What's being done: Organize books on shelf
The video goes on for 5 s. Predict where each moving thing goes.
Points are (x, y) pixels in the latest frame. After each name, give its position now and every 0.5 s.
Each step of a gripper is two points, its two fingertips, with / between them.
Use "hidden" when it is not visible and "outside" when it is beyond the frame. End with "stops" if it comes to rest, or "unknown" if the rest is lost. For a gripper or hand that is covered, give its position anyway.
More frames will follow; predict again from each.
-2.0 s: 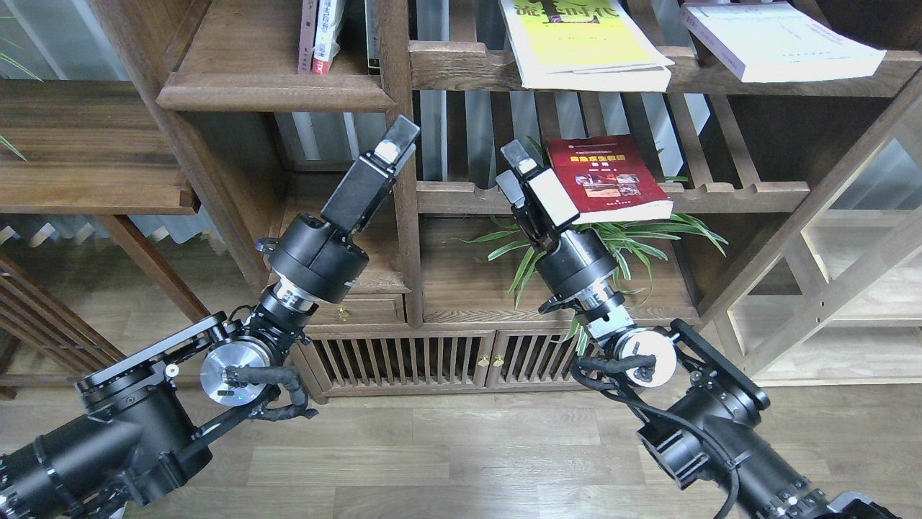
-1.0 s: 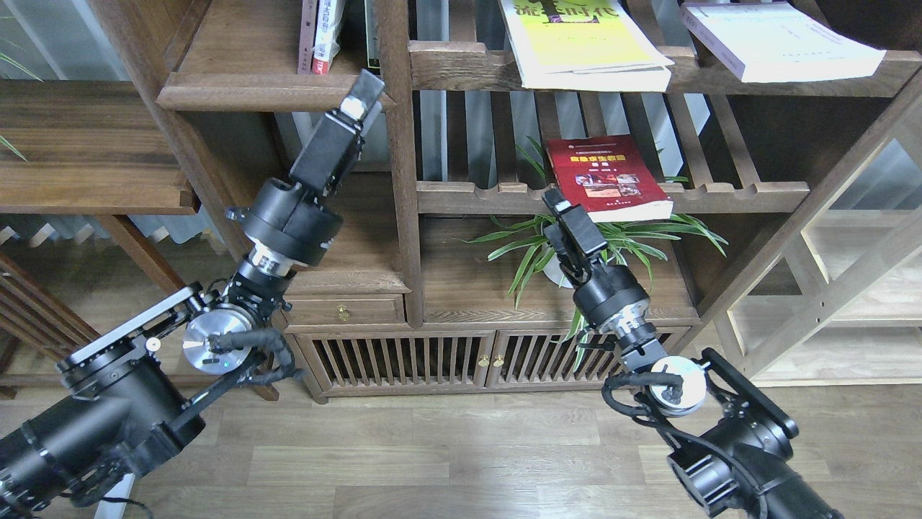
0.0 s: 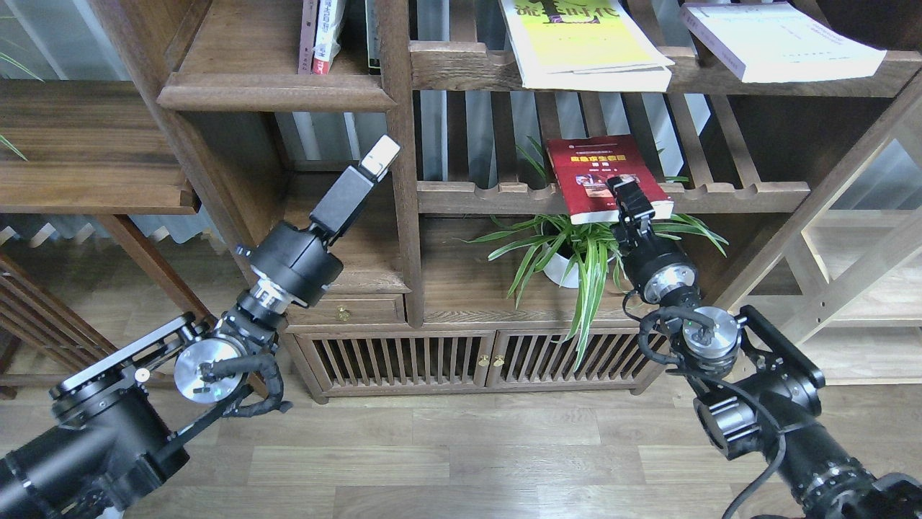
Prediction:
red book: (608, 177) (608, 177) (608, 177) (608, 176) (608, 171) (611, 166) (597, 156) (603, 187) (630, 238) (637, 300) (570, 259)
robot's left gripper: (362, 128)/(425, 184) (351, 143)/(416, 197) (348, 143)/(414, 198) (337, 141)/(402, 196) (336, 143)/(402, 199) (337, 144)/(402, 199) (340, 147)/(404, 202) (341, 160)/(403, 214) (353, 170)/(414, 223) (389, 200)/(445, 252) (414, 223)/(466, 274)
robot's right gripper: (644, 199)/(589, 219) (642, 208)/(590, 227) (637, 196)/(585, 216) (628, 199)/(590, 212) (615, 195)/(606, 198) (619, 182)/(617, 182) (601, 172)/(600, 173) (610, 204)/(609, 205) (637, 262)/(636, 262) (645, 320)/(645, 320) (574, 278)/(574, 278)

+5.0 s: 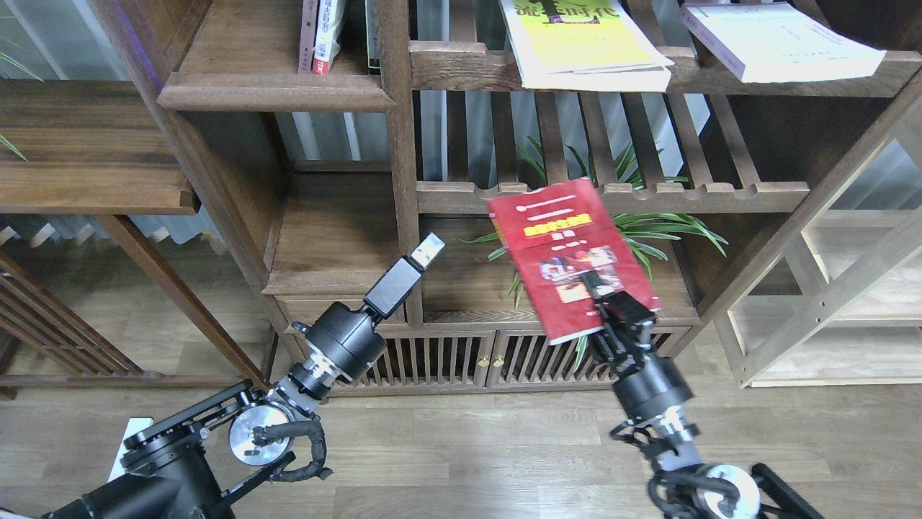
red book: (573, 259) (475, 259) (442, 281) (431, 294) (422, 298) (421, 290) (426, 287) (400, 280) (328, 264) (261, 232) (191, 155)
robot's left gripper: (413, 222)/(465, 274) (414, 240)/(467, 290) (408, 245)/(461, 296) (398, 269)/(446, 320) (411, 272)/(440, 302) (421, 277)/(424, 281) (427, 279)/(427, 279) (401, 270)/(401, 270) (342, 256)/(342, 256) (270, 216)/(270, 216) (176, 118)/(176, 118)
robot's right gripper: (577, 279)/(577, 279) (498, 277)/(497, 278) (452, 295)/(450, 296) (440, 312)/(438, 313) (436, 314)/(434, 316) (434, 313)/(432, 315) (443, 306)/(413, 331) (456, 291)/(413, 327) (525, 244)/(473, 275) (540, 238)/(490, 266) (540, 239)/(490, 267)

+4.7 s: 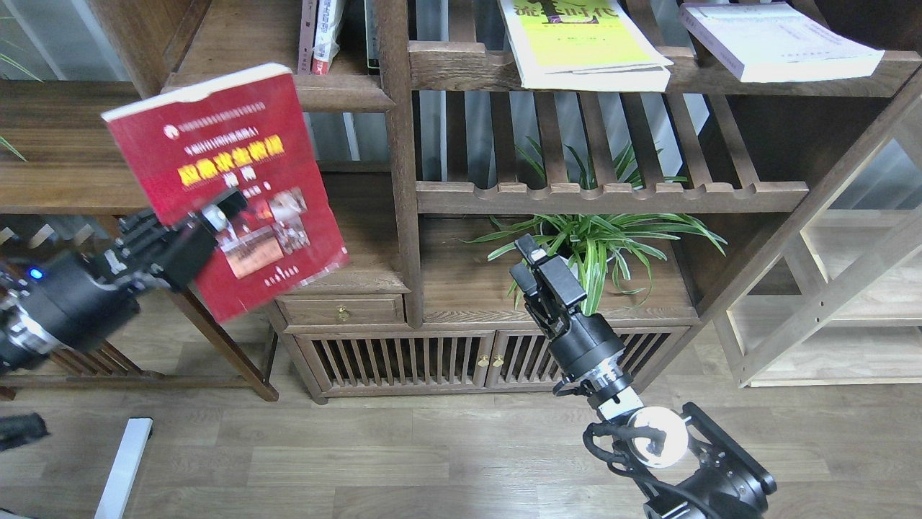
red book: (228, 192) (176, 139) (128, 86) (147, 31) (156, 18) (181, 7) (204, 4) (221, 1) (217, 2) (257, 6) (258, 6)
robot's left gripper: (236, 174)/(236, 174) (166, 106)/(166, 106) (141, 72)/(141, 72) (143, 1)/(143, 1) outside outside outside outside outside outside outside
robot's right gripper: (541, 240)/(490, 268) (539, 234)/(489, 263) (539, 229)/(489, 258) (540, 233)/(489, 262) (540, 236)/(488, 265) (543, 221)/(490, 251) (548, 212)/(494, 240) (558, 205)/(504, 232) (559, 205)/(504, 232) (562, 204)/(507, 230) (567, 202)/(511, 227)

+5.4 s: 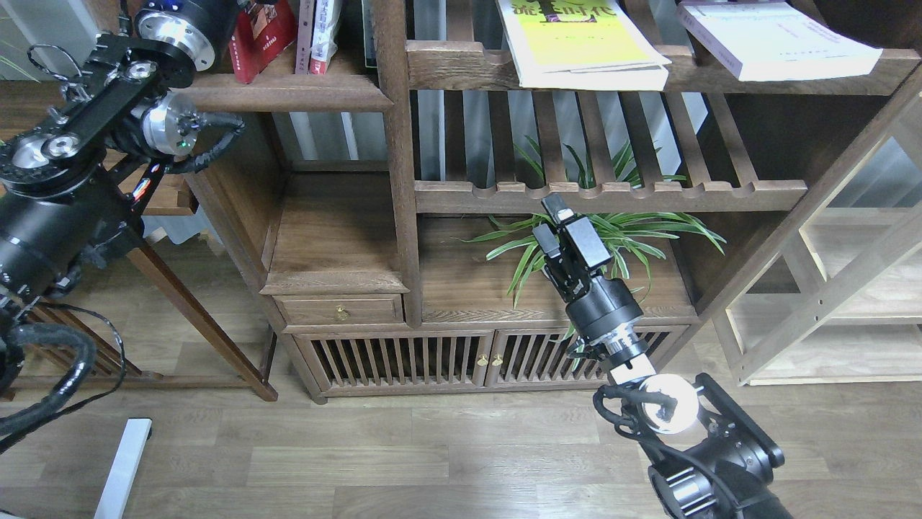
robot's left gripper: outside outside outside outside outside outside outside outside outside/(287, 39) (273, 130)/(352, 186) (291, 162)/(364, 210)
robot's right gripper: (568, 201)/(512, 226) (568, 202)/(512, 227) (568, 203)/(512, 228) (567, 206)/(512, 231) (567, 205)/(511, 231) (567, 205)/(511, 231) (568, 207)/(512, 232) (610, 194)/(552, 216) (660, 188)/(599, 207) (658, 154)/(597, 173) (659, 100)/(601, 122)

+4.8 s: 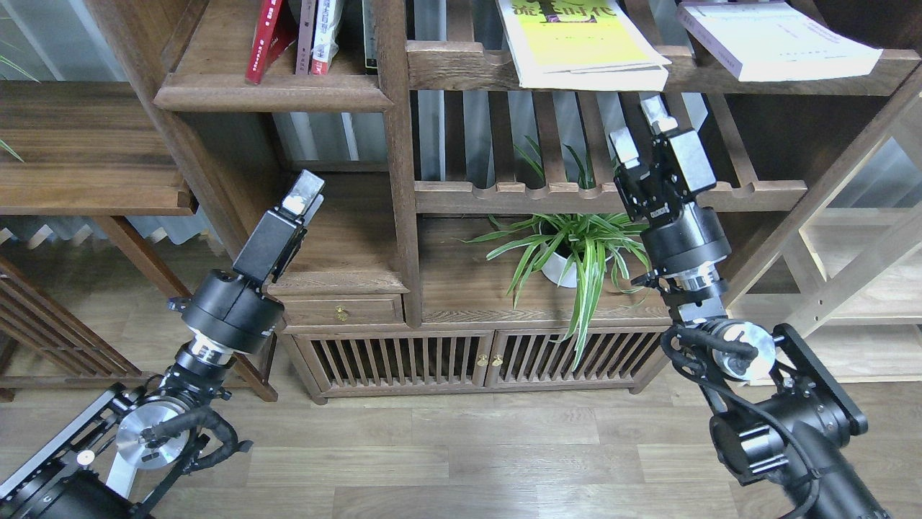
yellow-green book: (579, 32) (579, 32) (579, 32) (579, 32) (579, 32) (579, 32) (577, 31) (586, 23) (612, 12) (635, 2) (643, 28)
robot's left gripper: (290, 157)/(364, 207) (295, 158)/(368, 206) (304, 165)/(375, 214) stops
robot's right gripper: (651, 103)/(593, 123) (660, 101)/(600, 123) (659, 76)/(601, 99) (648, 65)/(595, 87) (637, 56)/(588, 78) (633, 47)/(586, 68) (623, 50)/(594, 63) (617, 59)/(615, 60) (638, 25)/(637, 26) outside (694, 33)/(694, 33)

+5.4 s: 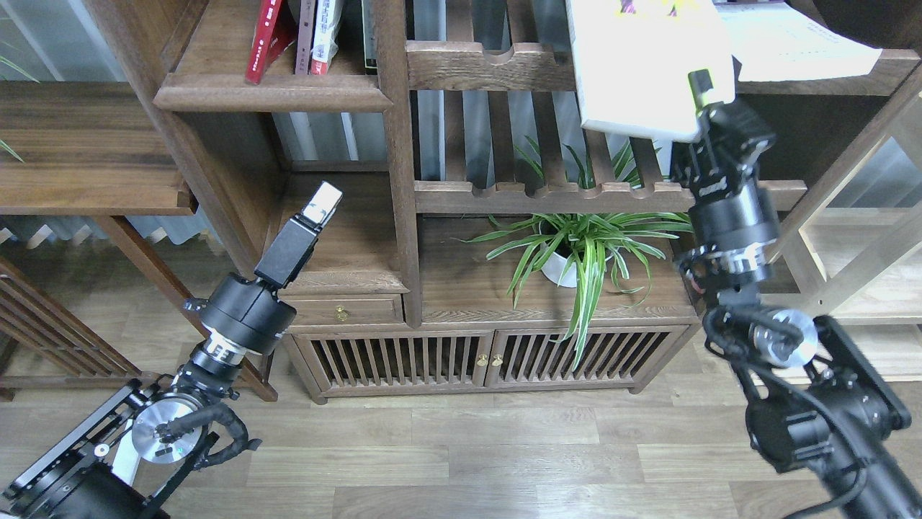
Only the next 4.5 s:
yellow-green book: (648, 49) (643, 85) (670, 107) (682, 131) (577, 175) (484, 214) (452, 207) (452, 219) (451, 231) (448, 237)
pale lavender book: (779, 40) (779, 40) (793, 39) (811, 37) stops
robot's left gripper: (307, 168)/(375, 218) (307, 165)/(376, 216) (306, 166)/(373, 217) (311, 171)/(378, 222) (333, 196)/(395, 242) (399, 238)/(450, 285) (401, 244)/(457, 285) (386, 242)/(441, 279) (398, 239)/(450, 275) (437, 249)/(471, 275)
robot's right gripper: (678, 80)/(677, 80) (670, 105)/(669, 105) (697, 146)/(697, 146) (719, 184)/(719, 184) (603, 220)/(603, 220) (511, 214)/(511, 214) (472, 216)/(471, 216) (482, 231)/(481, 232) (478, 242)/(477, 244) (467, 250)/(466, 251)

